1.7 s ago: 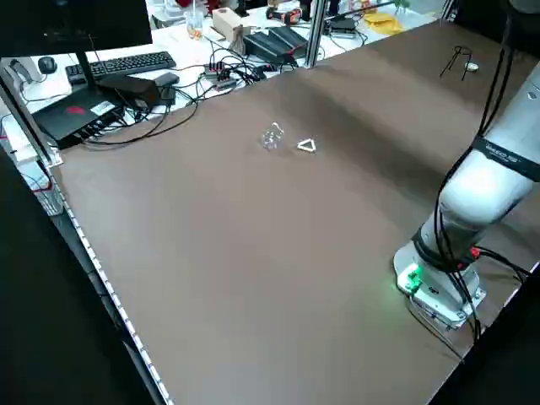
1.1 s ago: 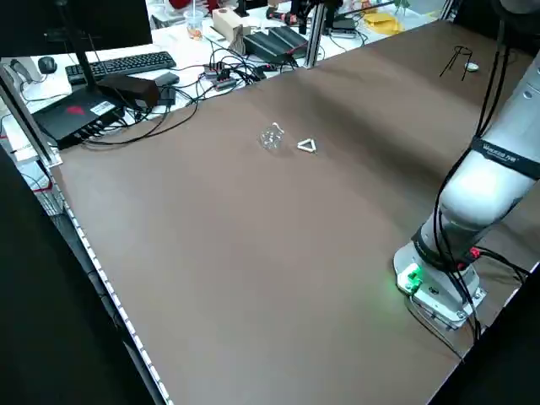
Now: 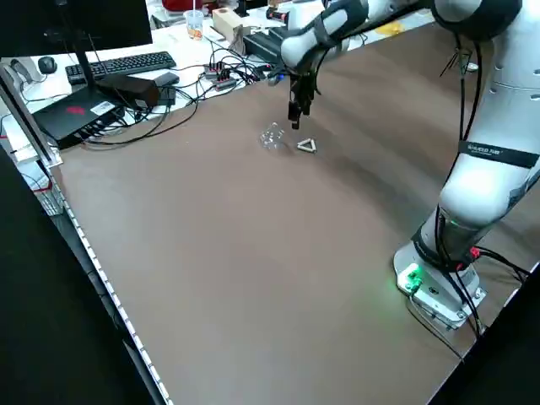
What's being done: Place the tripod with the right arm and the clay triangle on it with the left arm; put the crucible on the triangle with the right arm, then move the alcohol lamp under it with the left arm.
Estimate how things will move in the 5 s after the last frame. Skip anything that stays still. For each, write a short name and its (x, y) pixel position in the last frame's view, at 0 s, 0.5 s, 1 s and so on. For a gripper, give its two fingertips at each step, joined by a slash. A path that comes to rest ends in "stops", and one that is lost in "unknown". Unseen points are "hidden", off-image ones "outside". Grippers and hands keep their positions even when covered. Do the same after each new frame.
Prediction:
black metal tripod: (457, 62) (457, 62) (457, 62) (457, 62) (457, 62) (457, 62) (457, 62) (457, 61) (453, 56) (440, 42) (425, 47)
white clay triangle: (307, 146) (307, 146) (307, 146) (307, 146) (307, 146) (307, 146) (306, 143) (307, 124) (311, 106) (321, 94) (328, 83)
left gripper: (295, 128)/(306, 115) (298, 144)/(306, 131) (300, 152)/(307, 140) (303, 154)/(309, 144) (304, 154)/(308, 147) (305, 153)/(308, 148) (305, 149)/(307, 144) (308, 128)/(309, 123) (313, 108)/(315, 104) (324, 93)/(327, 90) (331, 79)/(334, 76)
right gripper: outside (460, 34)/(474, 37) (460, 39)/(474, 42) (460, 45)/(473, 48) (462, 48)/(471, 50) (464, 50)/(470, 51) (465, 50)/(468, 51) (464, 49)/(467, 49) (460, 43)/(464, 44) (450, 28)/(453, 29) (435, 34)/(438, 35)

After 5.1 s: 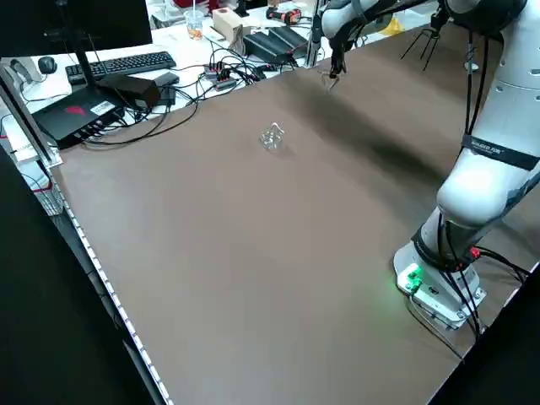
black metal tripod: (423, 48) (407, 67) (395, 82) (389, 91) (387, 94) stops
white clay triangle: (329, 81) (334, 76) (337, 73) (338, 73) (338, 72) (338, 71) (338, 68) (340, 63) (362, 56) (383, 49) (387, 53)
left gripper: (332, 78)/(335, 74) (337, 72)/(340, 69) (340, 68)/(343, 66) (341, 68)/(343, 66) (340, 67)/(343, 65) (340, 66)/(343, 64) (340, 63)/(343, 60) (342, 58)/(345, 55) (364, 52)/(367, 49) (386, 46)/(388, 43) (390, 50)/(393, 48)
right gripper: (433, 35)/(436, 36) (418, 56)/(421, 57) (406, 72)/(409, 73) (401, 82)/(404, 83) (397, 82)/(404, 82) (394, 82)/(404, 82) (399, 62)/(410, 62) (409, 34)/(420, 35) (432, 32)/(443, 34) (454, 30)/(467, 33) (460, 40)/(472, 43)

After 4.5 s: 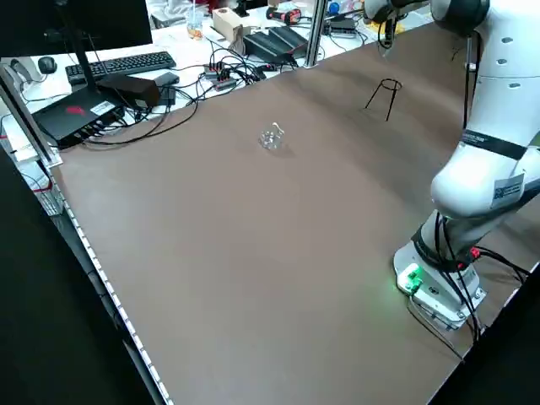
white clay triangle: (385, 48) (387, 53) (389, 58) (391, 63) (391, 67) (391, 72) (390, 76) (389, 78) stops
small white crucible: (472, 67) (472, 67) (472, 67) (472, 67) (472, 67) (471, 66) (469, 66) (457, 58) (444, 49) (430, 43) (417, 49)
left gripper: (387, 46)/(390, 43) (390, 50)/(393, 48) (393, 55)/(396, 53) (396, 60)/(398, 58) (396, 65)/(398, 63) (395, 71)/(398, 68) (394, 76)/(397, 74) (393, 78)/(396, 75) (391, 80)/(395, 76) (384, 80)/(388, 76) (356, 77)/(360, 69)
right gripper: (456, 30)/(468, 33) (460, 40)/(472, 44) (464, 51)/(476, 55) (468, 62)/(479, 65) (471, 65)/(479, 67) (472, 65)/(477, 67) (472, 65)/(476, 67) (461, 57)/(464, 59) (448, 48)/(450, 50) (434, 42)/(437, 43) (422, 48)/(424, 49)

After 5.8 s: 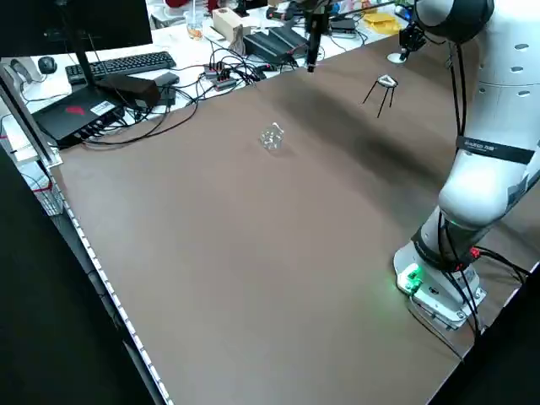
small white crucible: (396, 58) (393, 64) (390, 69) (388, 74) (388, 75) hidden hidden hidden hidden hidden hidden
left gripper: (310, 72)/(314, 59) (280, 84)/(290, 71) (249, 97)/(267, 82) (224, 109)/(248, 93) (223, 116)/(251, 100) (231, 119)/(257, 107) (238, 123)/(263, 115) (242, 129)/(267, 127) (248, 130)/(271, 136) (253, 131)/(275, 143) (257, 132)/(278, 144)
right gripper: (401, 57)/(403, 59) (398, 63)/(401, 64) (395, 68)/(398, 70) (393, 72)/(396, 74) (392, 70)/(400, 73) (400, 58)/(409, 61) (406, 47)/(418, 50) (413, 39)/(424, 41) (422, 31)/(433, 33) (430, 23)/(441, 24) outside

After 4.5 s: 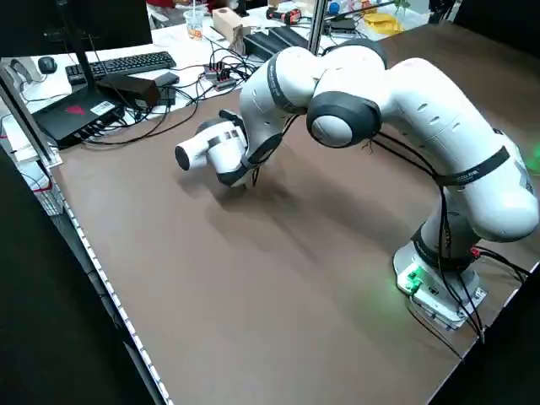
left gripper: (253, 131)/(275, 143) (257, 132)/(278, 144) (261, 133)/(280, 145) (264, 134)/(281, 145) (270, 131)/(285, 141) (288, 118)/(303, 127) (305, 105)/(321, 114) (325, 94)/(340, 102) (347, 87)/(362, 96) (356, 89)/(371, 98) (365, 91)/(380, 100)

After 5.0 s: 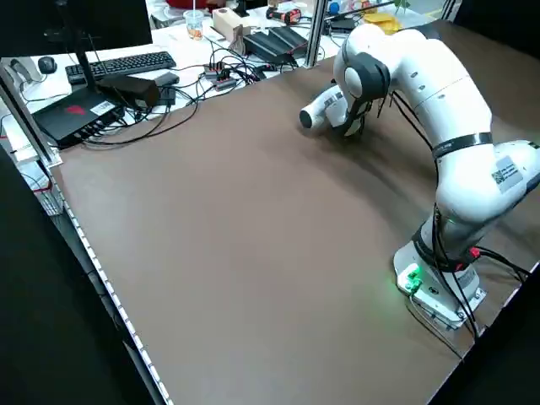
left gripper: (365, 91)/(380, 100) (366, 92)/(380, 100) (367, 92)/(381, 100) (367, 92)/(381, 100) (367, 92)/(381, 100) (365, 92)/(381, 102) (363, 92)/(381, 103) (359, 91)/(379, 103) stops

